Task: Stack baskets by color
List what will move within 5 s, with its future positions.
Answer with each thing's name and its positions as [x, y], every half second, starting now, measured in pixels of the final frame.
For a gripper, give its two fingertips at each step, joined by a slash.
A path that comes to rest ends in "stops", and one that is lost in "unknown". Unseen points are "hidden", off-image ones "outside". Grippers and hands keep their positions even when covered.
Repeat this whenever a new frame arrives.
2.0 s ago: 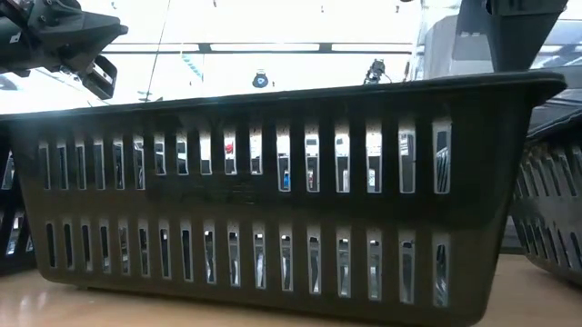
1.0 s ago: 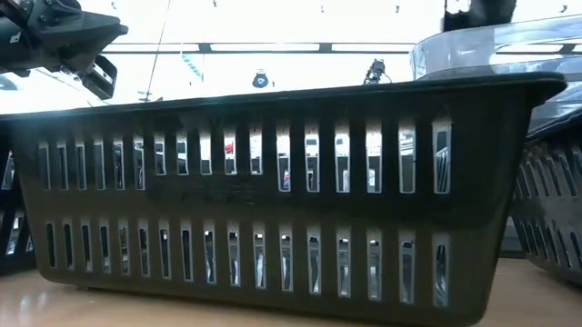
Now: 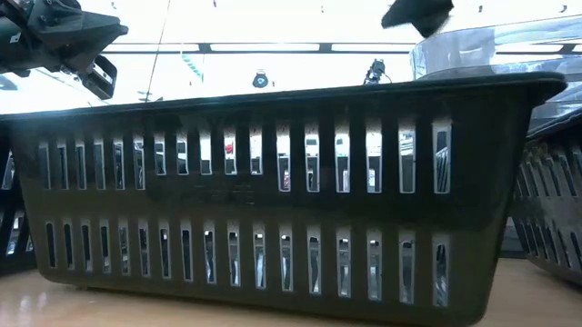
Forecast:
clear plastic container: [505, 68] [505, 68] [508, 70] [523, 76] stops
robot's right gripper: [382, 22]/[379, 29] [366, 84]/[365, 87] [387, 116]/[385, 118] [369, 107]/[368, 109] [274, 61]/[275, 64] [222, 41]/[223, 45] [179, 89]/[184, 97] [160, 134]/[167, 136] [169, 172]/[174, 169] [184, 177]/[184, 177] [209, 154]/[209, 153]

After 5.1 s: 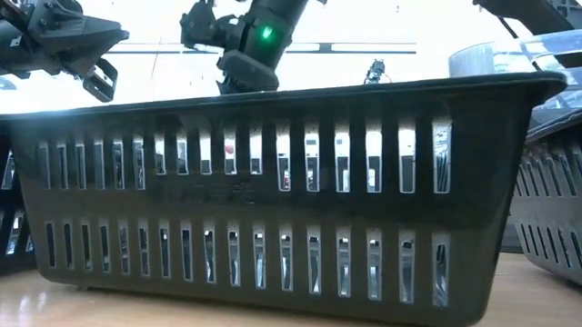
clear plastic container: [525, 74] [525, 74] [525, 74] [525, 74] [525, 74] [525, 74] [525, 74] [525, 74] [525, 74] [535, 76] [560, 84]
robot's right gripper: [214, 142]/[214, 141] [250, 87]/[250, 87] [298, 69]/[298, 69] [347, 74]/[347, 74] [380, 97]/[380, 97] [387, 130]/[387, 130] [382, 121]/[383, 124] [345, 66]/[347, 76] [366, 75]/[367, 90] [459, 145]/[449, 147] [531, 158]/[515, 158]

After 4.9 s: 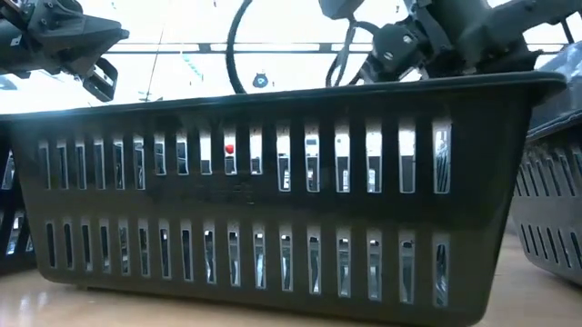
black slotted basket: [277, 198] [277, 198] [277, 198] [277, 198] [277, 198] [277, 198] [277, 198] [277, 198] [277, 198] [341, 200] [354, 200]
black slotted basket: [562, 200] [562, 200] [562, 199] [562, 198] [555, 153] [547, 108] [521, 62] [418, 9] [373, 23] [391, 50] [375, 100]
clear plastic container: [559, 82] [564, 93] hidden hidden hidden hidden hidden hidden hidden hidden hidden
robot's right gripper: [518, 154]/[503, 155] [504, 115]/[494, 123] [564, 29]/[523, 77] [565, 129]/[524, 164] outside/[551, 248] outside [541, 112]/[541, 112] outside [212, 21]/[212, 21] [272, 92]/[272, 92] [299, 98]/[299, 100]

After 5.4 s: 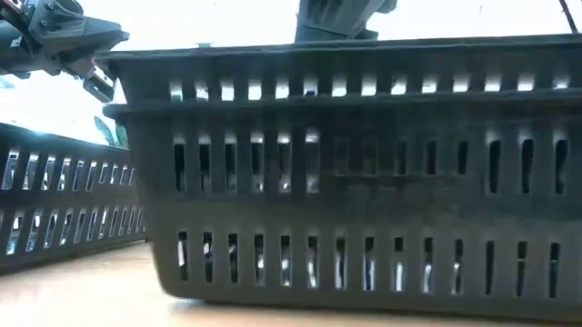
black slotted basket: [362, 144] [365, 166] stops
robot's left gripper: [123, 31]/[119, 26] [123, 31]/[119, 26] [123, 30]/[120, 27] [123, 30]/[120, 26] [123, 30]/[120, 27] [123, 30]/[120, 26] [123, 14]/[120, 10] [120, 21]/[119, 21] [140, 58]/[136, 52] [148, 97]/[143, 87] [158, 117]/[140, 95]
robot's right gripper: [299, 87]/[302, 102] [261, 86]/[268, 101] [332, 97]/[330, 105] [375, 43]/[373, 49] [410, 31]/[408, 34] [457, 19]/[453, 23] [457, 33]/[456, 33] [457, 43]/[457, 44] [447, 56]/[446, 56] stops

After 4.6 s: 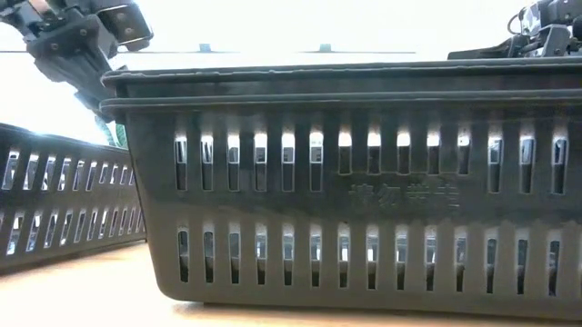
black slotted basket: [366, 200] [366, 200] [366, 200] [366, 200] [366, 200] [366, 200] [368, 200] [381, 199] [393, 198] [392, 200] [383, 199]
black slotted basket: [366, 169] [366, 169] [366, 169] [366, 169] [366, 169] [366, 169] [368, 169] [381, 168] [393, 167] [392, 169] [383, 169]
black slotted basket: [62, 196] [62, 196] [62, 196] [69, 196] [109, 133] [170, 30] [262, 35] [273, 41] [262, 34] [261, 9] [283, 31]
robot's left gripper: [151, 104]/[145, 93] [161, 123]/[143, 102] [163, 171]/[145, 166] [157, 198]/[147, 198] [161, 145]/[161, 145] outside outside outside outside outside outside

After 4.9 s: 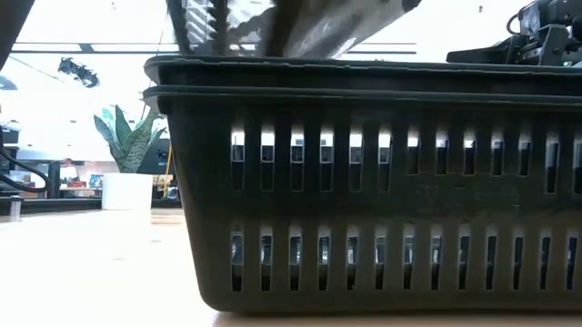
black slotted basket: [392, 200] [350, 197] stops
black slotted basket: [392, 169] [350, 169] stops
black slotted basket: [286, 27] [272, 47] [320, 79] [347, 143] stops
robot's left gripper: outside [384, 7]/[384, 7] outside/[375, 4] outside/[397, 7] [271, 61]/[266, 59] outside outside [189, 20]/[188, 18] [173, 58]/[173, 58] [141, 25]/[141, 25] [113, 21]/[113, 20]

